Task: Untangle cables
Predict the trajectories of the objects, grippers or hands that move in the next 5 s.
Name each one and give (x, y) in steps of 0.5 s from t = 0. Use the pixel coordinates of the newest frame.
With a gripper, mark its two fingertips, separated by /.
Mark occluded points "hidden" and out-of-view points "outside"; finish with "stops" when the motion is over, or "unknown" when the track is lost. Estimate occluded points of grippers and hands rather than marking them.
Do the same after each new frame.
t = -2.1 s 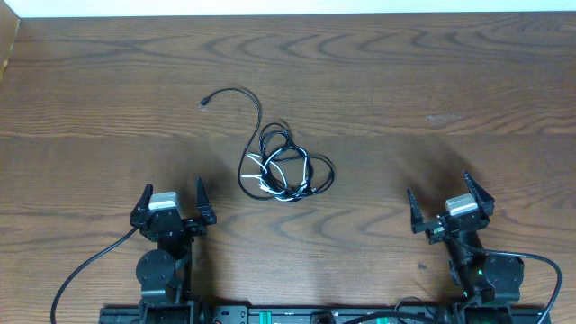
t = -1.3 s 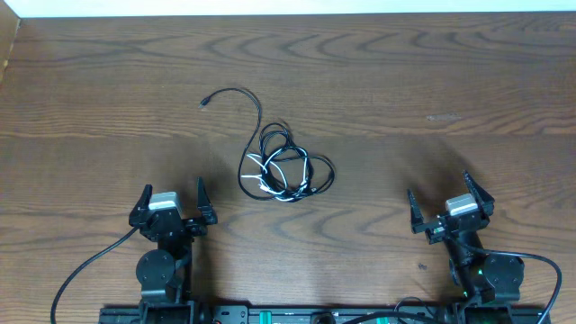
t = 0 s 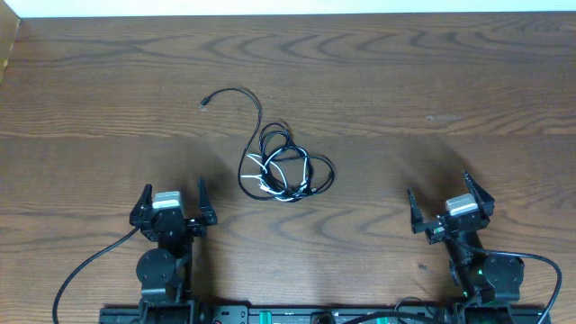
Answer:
robot's left gripper: (153, 187)/(201, 182) (153, 187)/(201, 182) (152, 186)/(200, 181) (163, 174)/(212, 176) (161, 131)/(213, 137) (167, 88)/(217, 95) (203, 87)/(248, 97) (217, 99)/(260, 110) (228, 120)/(259, 120) (236, 145)/(260, 141) (247, 160)/(263, 155)
robot's right gripper: (410, 190)/(460, 173) (411, 190)/(460, 173) (412, 189)/(463, 173) (411, 188)/(463, 169) (413, 165)/(466, 140) (398, 112)/(444, 85) (380, 96)/(414, 78) (378, 91)/(410, 80) (356, 94)/(388, 92) (350, 97)/(382, 97) (350, 97)/(384, 98)

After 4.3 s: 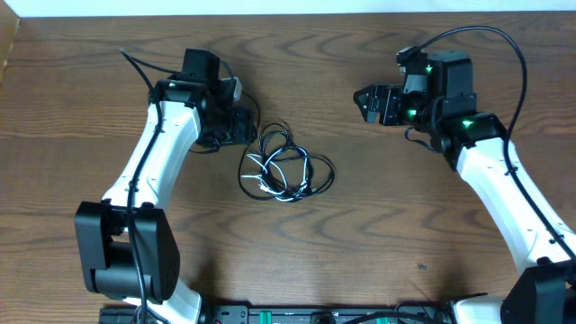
black cable: (277, 157) (279, 158) (281, 159) (283, 158) (287, 147) (291, 135) (292, 129) (289, 131) (286, 132) stops
white cable: (279, 175) (281, 174) (283, 173) (286, 170) (292, 153) (298, 137) (300, 126) (297, 122) (294, 123) (290, 139) (290, 137)
robot's left gripper: (231, 139)/(256, 136) (243, 154)/(262, 149) (258, 161)/(260, 160) (285, 144)/(286, 144) (304, 83)/(305, 83) (308, 15)/(309, 15) (299, 42)/(300, 42) (313, 23)/(313, 23) (305, 42)/(306, 41) (300, 88)/(303, 88) (265, 113)/(301, 117)
robot's right gripper: (354, 96)/(385, 96) (351, 97)/(384, 97) (350, 100)/(385, 100) (350, 99)/(386, 100) (348, 96)/(385, 96) (344, 95)/(381, 95) (341, 88)/(376, 86) (322, 93)/(351, 92) (312, 111)/(338, 110) (342, 104)/(368, 108) (349, 102)/(375, 107)

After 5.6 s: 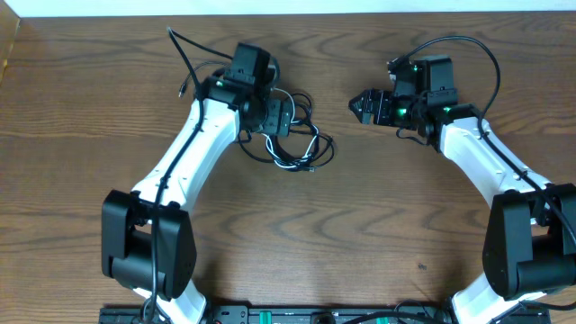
black cable: (284, 132) (284, 132) (284, 132) (284, 132) (284, 132) (281, 134) (289, 119) (292, 109) (296, 112) (312, 123) (310, 134)
white cable: (290, 136) (290, 136) (290, 136) (290, 136) (290, 136) (286, 138) (303, 113) (306, 96) (306, 91) (322, 89) (321, 98)
robot's left gripper: (246, 117)/(286, 122) (242, 142)/(279, 131) (247, 152)/(280, 140) (246, 150)/(276, 137) (248, 140)/(272, 129) (257, 137)/(258, 137) (276, 99)/(277, 99) (299, 27)/(301, 27) (320, 12)/(322, 13) (346, 20)/(347, 21) (349, 24)/(350, 25)
robot's right gripper: (350, 104)/(378, 108) (344, 111)/(374, 113) (351, 115)/(382, 118) (350, 127)/(379, 130) (349, 127)/(379, 130) (349, 127)/(379, 130) (351, 127)/(378, 129) (338, 94)/(358, 96) (336, 71)/(357, 67) (323, 68)/(345, 68) (305, 83)/(328, 84)

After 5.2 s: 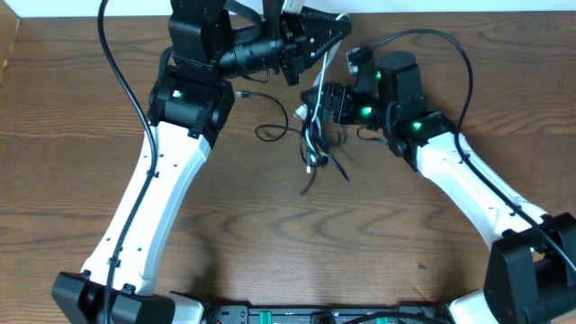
black cable: (304, 139) (297, 136) (284, 137) (284, 145) stops
white cable: (316, 105) (316, 98) (306, 99) (299, 110) (301, 119) (307, 128) stops
robot's left gripper: (347, 20)/(348, 21) outside outside/(325, 0) (303, 31)/(305, 32) (286, 61)/(293, 60) (263, 79)/(303, 80) (255, 103)/(295, 106) (250, 115)/(284, 117) (268, 127)/(288, 128) (273, 127)/(285, 128) (278, 128)/(280, 128)
robot's right gripper: (303, 98)/(326, 102) (308, 107)/(331, 114) (317, 117)/(342, 122) (324, 118)/(349, 121) (322, 128)/(348, 130) (323, 130)/(350, 132) (328, 128)/(356, 129) (338, 127)/(370, 128) (336, 133)/(368, 134) stops

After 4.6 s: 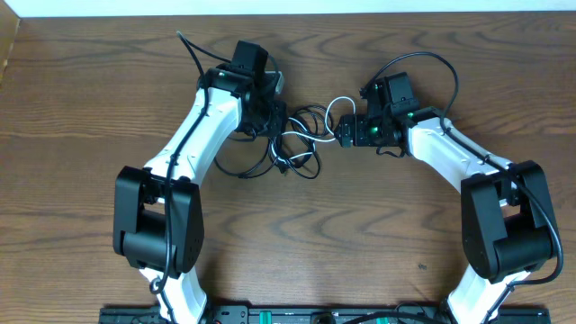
black cable: (282, 145) (282, 141) (285, 132) (288, 122) (290, 114) (288, 112) (289, 113) (293, 116) (296, 116) (300, 117) (311, 123)
white cable: (311, 132) (311, 130) (312, 124) (313, 118) (314, 114) (312, 114) (317, 116) (327, 118) (327, 121) (329, 126) (335, 137)
robot's left gripper: (274, 129)/(284, 130) (279, 127)/(280, 127) (296, 99)/(298, 100) (292, 96)/(293, 96) (287, 95)/(288, 95) (280, 93)/(281, 93) (285, 93)/(287, 93) (299, 89)/(300, 89) (302, 98)/(303, 98) (301, 101)/(303, 101) (312, 108)/(314, 108)
robot's right gripper: (336, 133)/(368, 133) (327, 124)/(356, 124) (314, 88)/(333, 89) (309, 80)/(322, 87) (325, 90)/(338, 99) (358, 67)/(375, 76) (308, 84)/(325, 89) (299, 86)/(312, 91) (319, 79)/(331, 84) (336, 85)/(352, 86) (337, 90)/(362, 85)

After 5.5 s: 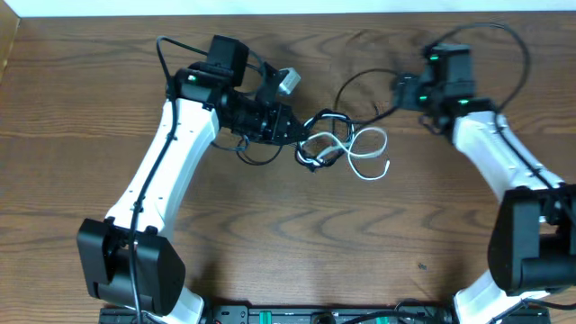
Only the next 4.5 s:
black cable: (321, 129) (331, 157) (346, 137) (347, 129) (344, 127) (333, 114) (320, 98) (312, 89) (308, 99) (305, 109)
white cable: (342, 148) (296, 153) (311, 135) (314, 129) (313, 128) (314, 127) (321, 120) (327, 115) (318, 121) (310, 127)
robot's left gripper: (303, 136)/(304, 136) (278, 111)/(279, 111) (293, 87)/(293, 87) (295, 80)/(296, 81) (296, 81)/(297, 81) (302, 83)/(302, 84) (306, 85)/(306, 85) (305, 88)/(306, 88) (292, 88)/(293, 88) (288, 83)/(289, 83)
robot's right gripper: (404, 85)/(431, 91) (442, 97)/(468, 109) (387, 71)/(410, 72) (335, 91)/(355, 79) (325, 97)/(345, 84) (313, 80)/(335, 72) (308, 59)/(328, 60) (322, 52)/(342, 55) (335, 70)/(353, 75) (306, 76)/(321, 84)

